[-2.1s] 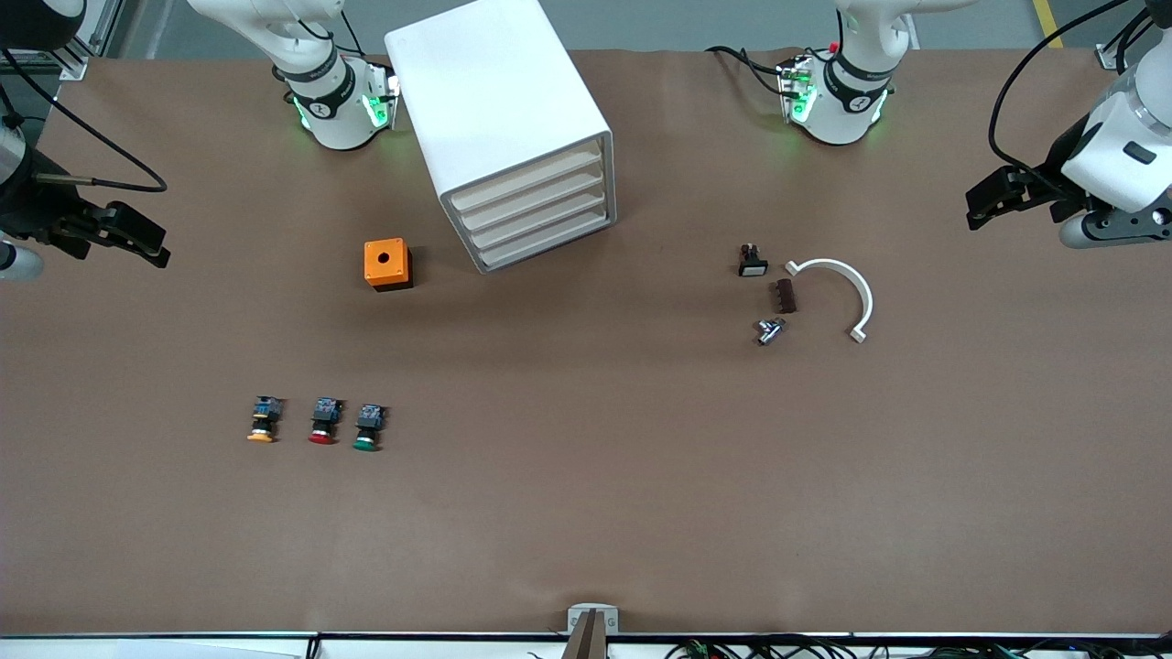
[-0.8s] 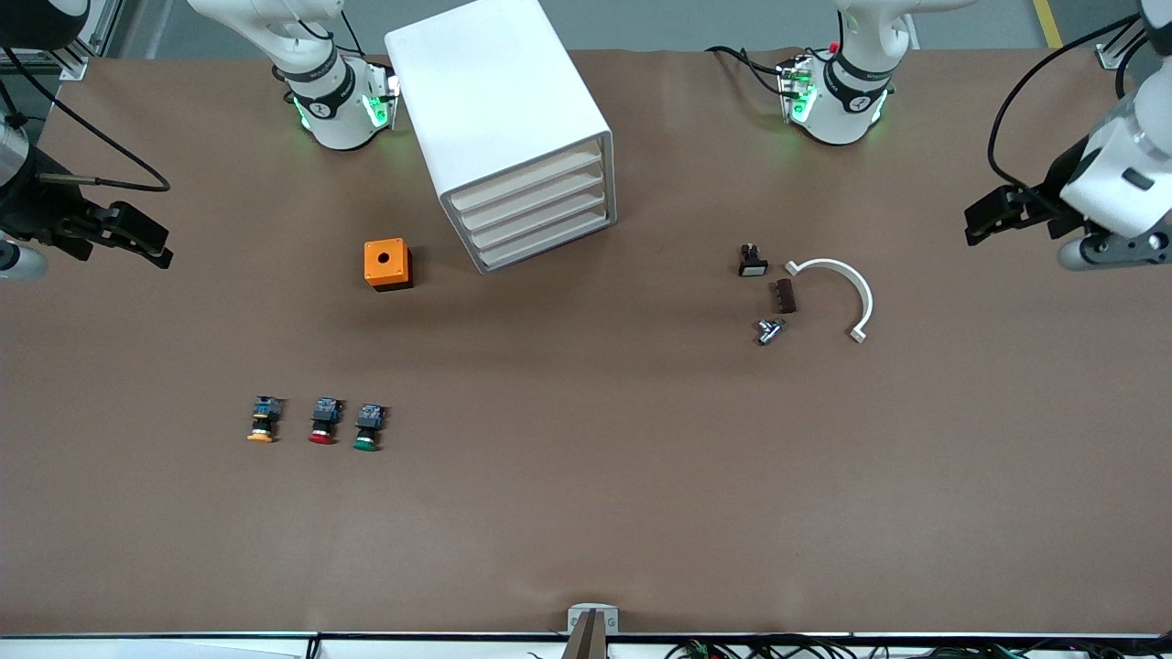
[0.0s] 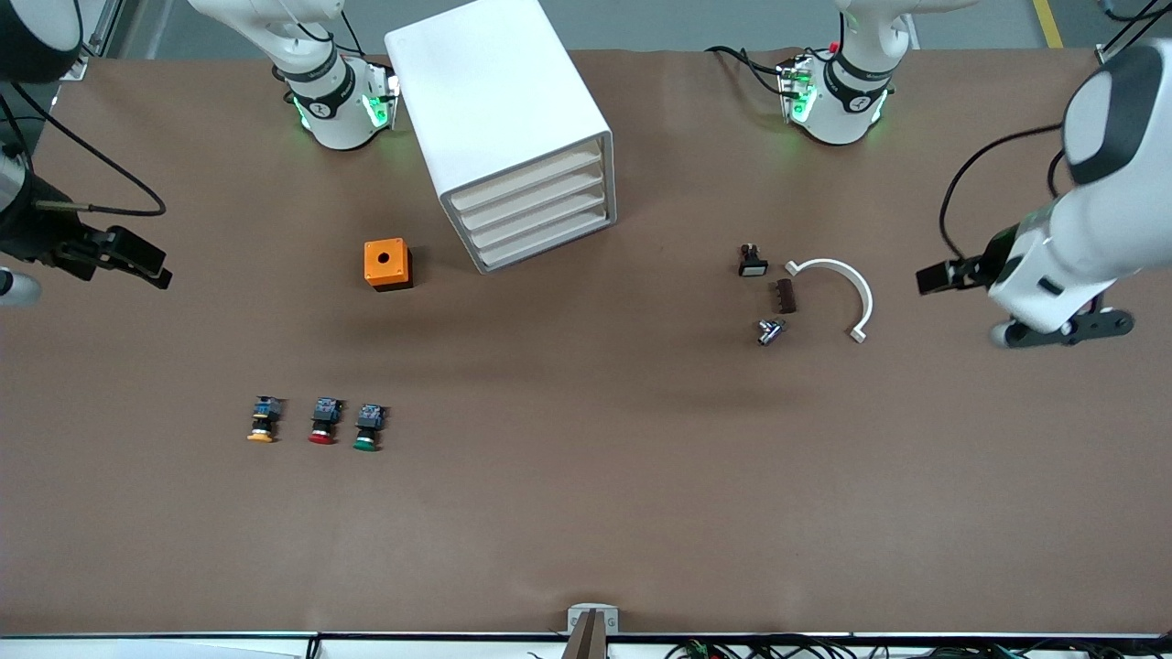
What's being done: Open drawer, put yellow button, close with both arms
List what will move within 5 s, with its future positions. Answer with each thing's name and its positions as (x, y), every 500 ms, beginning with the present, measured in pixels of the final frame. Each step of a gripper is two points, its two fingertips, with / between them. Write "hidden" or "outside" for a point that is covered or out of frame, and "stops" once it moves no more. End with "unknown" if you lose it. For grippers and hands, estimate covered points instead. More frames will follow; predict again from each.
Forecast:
robot's left gripper: (922, 287)/(989, 277) (855, 345)/(909, 321) (799, 372)/(844, 339) (696, 356)/(720, 311) (630, 325)/(641, 274) (592, 305)/(594, 254) (574, 259)/(575, 214) (573, 229)/(568, 192) (558, 205)/(549, 175) (548, 179)/(541, 153) (546, 169)/(544, 160)
robot's right gripper: (96, 275)/(166, 282) (137, 323)/(200, 327) (181, 359)/(237, 363) (205, 376)/(256, 382) (238, 375)/(284, 381) (249, 379)/(294, 385) (244, 391)/(288, 396) (251, 396)/(287, 400) (257, 407)/(275, 409) (257, 405)/(273, 406) (255, 394)/(271, 395)

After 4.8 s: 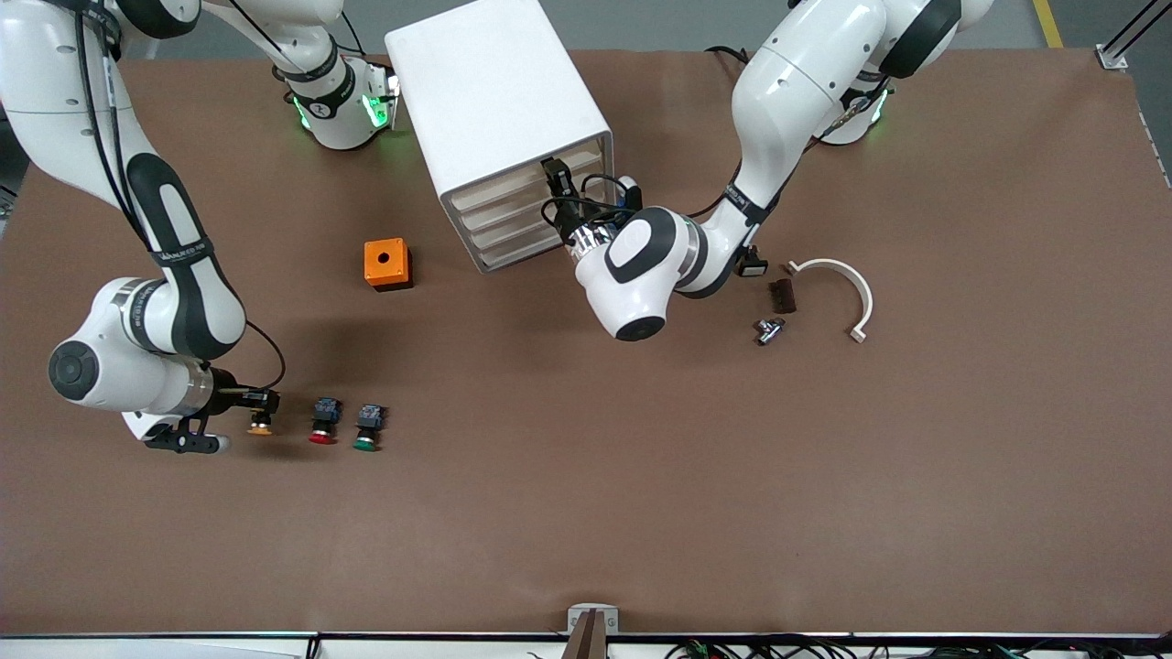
yellow push button: (262, 414) (273, 399) (300, 375) (363, 329) (447, 269) (520, 240) (548, 240) stops
white drawer: (500, 113) (512, 141) (527, 173) (539, 200) stops
robot's left gripper: (546, 171)/(542, 155) (553, 175)/(551, 169) (579, 218)/(578, 212) (600, 253)/(598, 238) (653, 322)/(646, 280) (748, 356)/(746, 308) (810, 384)/(816, 332) (812, 388)/(829, 335) (809, 388)/(828, 334) (779, 384)/(803, 332) (747, 375)/(780, 329)
robot's right gripper: (258, 399)/(274, 400) (257, 389)/(274, 391) (296, 359)/(313, 364) (361, 307)/(376, 318) (458, 241)/(473, 254) (533, 218)/(544, 234) (563, 224)/(572, 240) (555, 222)/(573, 254) (468, 239)/(502, 286) (304, 286)/(349, 327) (157, 277)/(213, 303)

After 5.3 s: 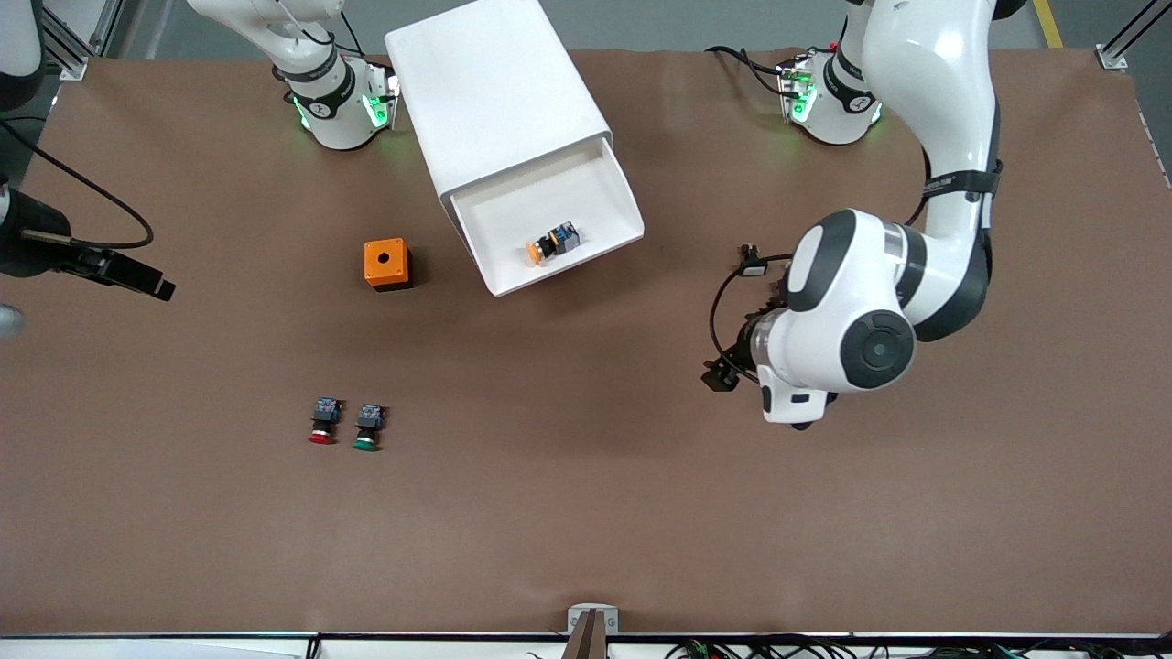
yellow push button: (553, 242) (553, 242) (553, 242) (553, 242) (553, 241) (540, 224) (529, 200) hidden hidden hidden (518, 176)
white drawer: (540, 203) (540, 203) (540, 203) (540, 203) (540, 203) (529, 183) (517, 156) (503, 122) stops
robot's left gripper: (709, 364)/(746, 320) (651, 348)/(695, 311) (608, 323)/(654, 292) (579, 295)/(628, 269) (564, 280)/(612, 256) (546, 259)/(595, 239) (532, 234)/(581, 216) (521, 213)/(569, 197) (522, 201)/(570, 186) (554, 230)/(601, 209) (660, 317)/(708, 290)
robot's right gripper: (107, 276)/(169, 292) (91, 281)/(156, 292) (55, 302)/(130, 301) (58, 295)/(133, 292) stops

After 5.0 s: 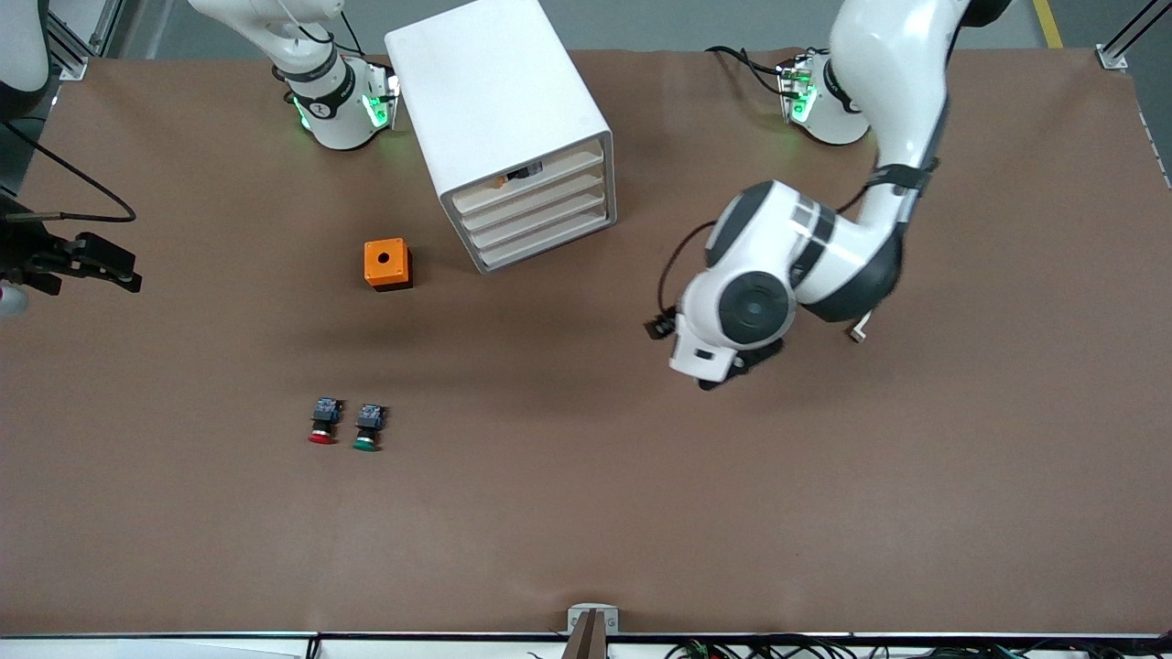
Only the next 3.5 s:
robot's left gripper: (663, 319)/(712, 292) (799, 364)/(858, 343) (937, 361)/(1006, 347) (986, 328)/(1063, 319) (975, 263)/(1053, 255) (966, 201)/(1042, 193) (952, 195)/(1026, 190) (947, 194)/(1021, 189)

